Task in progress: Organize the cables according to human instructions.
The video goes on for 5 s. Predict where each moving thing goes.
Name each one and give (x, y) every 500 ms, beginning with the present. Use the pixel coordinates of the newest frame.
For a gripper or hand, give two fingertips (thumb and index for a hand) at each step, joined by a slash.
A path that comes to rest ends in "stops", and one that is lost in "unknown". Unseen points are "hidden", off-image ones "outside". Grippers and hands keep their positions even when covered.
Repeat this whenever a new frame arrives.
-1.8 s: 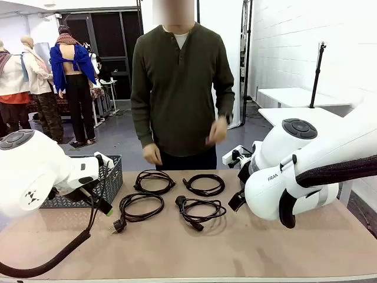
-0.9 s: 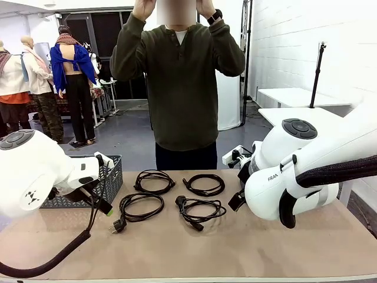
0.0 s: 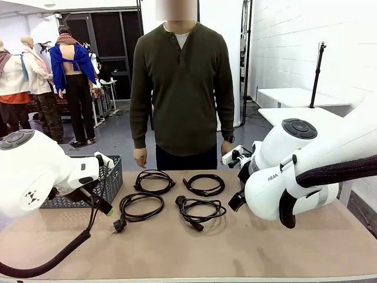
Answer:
hand on the left: (144, 163)/(144, 167) (160, 165)/(157, 169) (155, 165)/(153, 169) (157, 165)/(156, 169) (151, 165)/(150, 169) (154, 165)/(152, 169) (161, 165)/(160, 170) (165, 162)/(164, 166) (162, 162)/(162, 166) (158, 162)/(158, 165) (153, 162)/(153, 165)
hand on the right: (223, 157)/(222, 163) (214, 165)/(215, 169) (216, 163)/(216, 168) (214, 163)/(214, 168) (210, 162)/(211, 166) (218, 161)/(219, 166) (251, 150)/(264, 150) (256, 150)/(272, 150) stops
robot's left gripper: (111, 214)/(93, 202) (112, 211)/(95, 199) (108, 194)/(95, 181) (92, 179)/(87, 166) (86, 177)/(83, 166) stops
robot's right gripper: (253, 195)/(234, 208) (249, 194)/(230, 207) (256, 177)/(239, 191) (266, 167)/(256, 182) (267, 165)/(259, 179) (268, 164)/(260, 179) (268, 164)/(260, 179) (268, 164)/(260, 179) (269, 164)/(260, 179) (269, 164)/(260, 179) (253, 157)/(240, 170)

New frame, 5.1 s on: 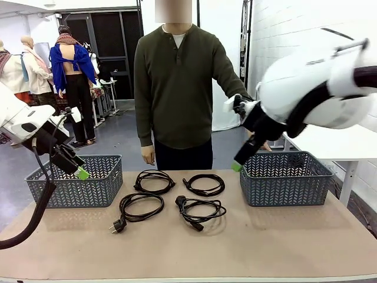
robot's right gripper: (248, 155)/(233, 169) (223, 159)/(206, 170) (216, 169)/(199, 180) (215, 169)/(198, 180) (206, 177)/(187, 186) (202, 193)/(183, 201) (199, 203)/(180, 210) (197, 206)/(177, 214) (196, 209)/(177, 217) (197, 214)/(178, 222) (193, 216)/(180, 223)

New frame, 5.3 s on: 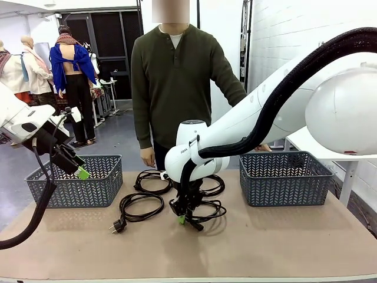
coiled black power cable: (200, 212) (197, 208) (197, 201) (211, 175) (238, 153) (244, 151) (245, 150) (270, 151) (274, 152) (279, 153) (279, 159)
hand on the right: (256, 150)/(272, 151) (257, 150)/(272, 151) (257, 150)/(272, 151) (252, 150)/(265, 152) (229, 151)/(233, 156) (213, 156)/(214, 162) (212, 159)/(212, 163) stops
robot's right gripper: (190, 218)/(182, 221) (187, 219)/(184, 221) (184, 211)/(181, 212) (205, 184)/(203, 187) (243, 161)/(243, 163) (247, 160)/(247, 162) (248, 159)/(248, 161) (274, 160)/(274, 162) (289, 159)/(290, 162) (285, 158)/(286, 161) (281, 165)/(282, 168)

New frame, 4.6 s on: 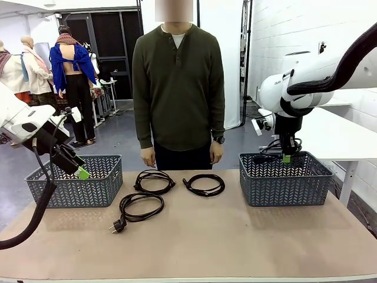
coiled black power cable: (280, 153) (279, 161) (279, 170) (278, 177) (280, 183) stops
hand on the left: (154, 162)/(154, 167) (154, 162)/(154, 167) (154, 162)/(154, 167) (154, 162)/(154, 167) (155, 162)/(155, 167) (155, 162)/(155, 167) (155, 162)/(155, 167) (155, 162)/(155, 167) (154, 162)/(154, 166) (153, 162)/(153, 166) (142, 162)/(141, 169)
robot's right gripper: (284, 160)/(285, 162) (280, 166)/(281, 168) (279, 170)/(280, 172) (275, 162)/(278, 170) (275, 156)/(279, 168) (276, 156)/(279, 169) (275, 153)/(274, 164) (269, 154)/(262, 164) (257, 162)/(247, 174) (248, 166)/(239, 180) (250, 166)/(240, 179)

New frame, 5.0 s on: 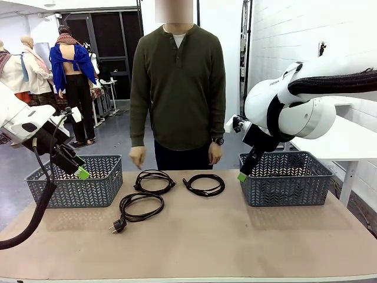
hand on the left: (142, 162)/(141, 169) (123, 158)/(115, 162) (105, 154)/(90, 154) stops
robot's left gripper: (87, 177)/(84, 165) (87, 177)/(84, 165) (87, 177)/(84, 165) (87, 177)/(84, 165) (91, 175)/(86, 163) (108, 163)/(96, 154) (121, 166)/(103, 159) (121, 164)/(104, 156) (121, 164)/(104, 156) (122, 164)/(104, 157) (131, 178)/(107, 176)

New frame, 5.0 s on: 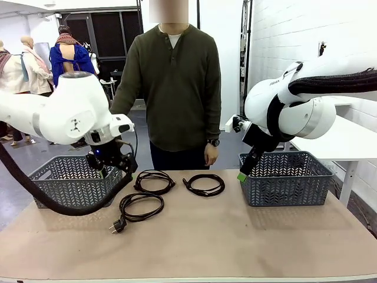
robot's left gripper: (131, 178)/(107, 176) (135, 194)/(110, 194) (135, 195)/(110, 194) (134, 195)/(110, 195) (135, 202)/(110, 203) (138, 206)/(113, 208) (139, 206)/(115, 208) (140, 206)/(116, 208) (139, 207)/(116, 209) (136, 210)/(120, 211) (130, 211)/(125, 212)

